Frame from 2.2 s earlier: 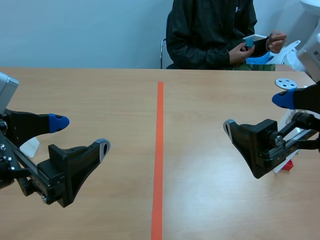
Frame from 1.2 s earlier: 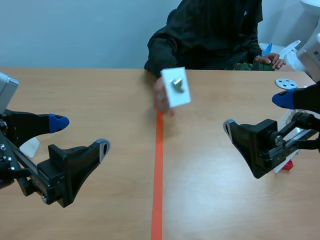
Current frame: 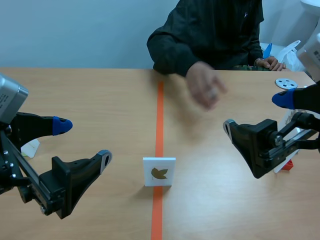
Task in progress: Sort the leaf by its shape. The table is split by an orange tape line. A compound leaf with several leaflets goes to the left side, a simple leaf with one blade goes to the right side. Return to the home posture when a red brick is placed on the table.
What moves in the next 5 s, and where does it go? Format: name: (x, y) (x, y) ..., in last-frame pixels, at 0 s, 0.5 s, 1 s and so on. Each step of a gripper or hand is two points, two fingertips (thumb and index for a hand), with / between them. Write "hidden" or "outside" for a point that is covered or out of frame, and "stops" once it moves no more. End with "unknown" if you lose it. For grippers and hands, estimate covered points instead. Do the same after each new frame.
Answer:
white leaf card on blue brick: (159, 172) (159, 172) (159, 172) (159, 172) (159, 172) (159, 172) (159, 171) (162, 155) (107, 137) (43, 130) (15, 143)
hand on the left: (225, 91)/(214, 105) (254, 47)/(259, 54) (256, 49)/(262, 53) stops
hand on the right: (269, 66)/(274, 70) (258, 48)/(259, 55) (255, 49)/(250, 59) stops
robot's left gripper: (73, 128)/(108, 152) (85, 130)/(118, 161) (105, 145)/(131, 172) (132, 147)/(155, 176) (143, 152)/(165, 182) (151, 161)/(165, 181) (156, 171)/(158, 174) (163, 162)/(163, 162) (117, 127)/(117, 127) (38, 130)/(39, 130) (18, 150)/(18, 150)

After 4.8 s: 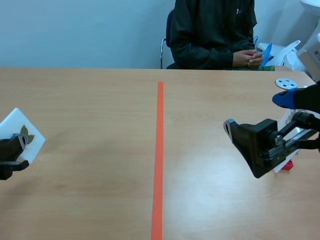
white leaf card on blue brick: (18, 137) (10, 155) (8, 164) (11, 166) stops
red and green brick stack: hidden hidden hidden hidden hidden (262, 42) (257, 49) (261, 48) (261, 49) (255, 47) (202, 96)
hand on the left: (256, 50)/(262, 55) (256, 50)/(262, 55) (256, 51)/(257, 57) (260, 51)/(260, 58) (261, 52)/(260, 58) (259, 51)/(259, 57) (255, 47)/(257, 54) (256, 48)/(259, 54) (258, 49)/(262, 53) (250, 46)/(261, 52) (188, 89)/(194, 103)
hand on the right: (255, 50)/(250, 60) (255, 50)/(250, 61) (262, 49)/(264, 56) outside outside (263, 36)/(269, 37) (257, 43)/(263, 50) (259, 44)/(269, 48) (257, 46)/(266, 50) (251, 40)/(263, 49) (254, 50)/(264, 56)
robot's left gripper: (22, 138)/(23, 138) (14, 157)/(14, 157) (10, 167)/(10, 167) (10, 167)/(12, 167) outside/(27, 159) outside/(32, 127) (48, 110)/(86, 129) (79, 119)/(119, 137) (78, 121)/(118, 139) (79, 122)/(119, 140) (81, 121)/(120, 138)

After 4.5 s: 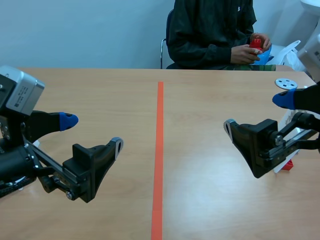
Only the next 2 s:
red and green brick stack: (255, 47) (202, 96) (150, 145) (154, 158) (157, 166)
hand on the left: (250, 46)/(261, 52) (188, 89)/(194, 103) (126, 133)/(127, 154) (131, 144)/(130, 170) (134, 151)/(131, 179)
hand on the right: (251, 40)/(263, 49) (254, 50)/(264, 56) (258, 59)/(264, 64) (254, 56)/(271, 53) (252, 55)/(274, 46)

